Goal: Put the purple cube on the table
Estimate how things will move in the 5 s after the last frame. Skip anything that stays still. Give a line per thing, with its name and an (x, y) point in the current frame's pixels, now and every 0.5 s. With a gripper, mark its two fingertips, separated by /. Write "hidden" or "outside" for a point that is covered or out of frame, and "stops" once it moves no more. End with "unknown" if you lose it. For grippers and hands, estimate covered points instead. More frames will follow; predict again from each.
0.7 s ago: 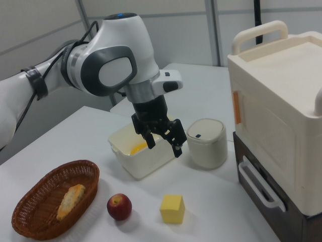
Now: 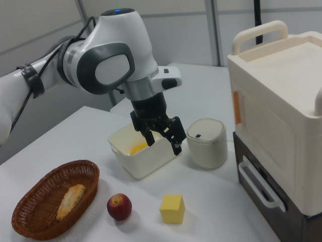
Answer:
gripper: (178, 153)/(153, 145) (178, 153)/(154, 145) (179, 154)/(155, 146) (184, 178)/(155, 168) (202, 223)/(167, 210) outside outside outside outside outside outside

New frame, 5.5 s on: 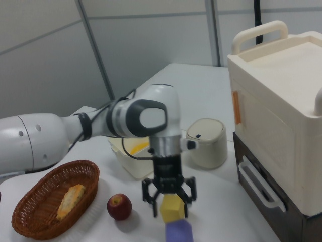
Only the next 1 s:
purple cube: (179, 235) (185, 230) (191, 225)
gripper: (186, 218)/(159, 218) (171, 187)/(143, 189) (158, 161)/(136, 157)

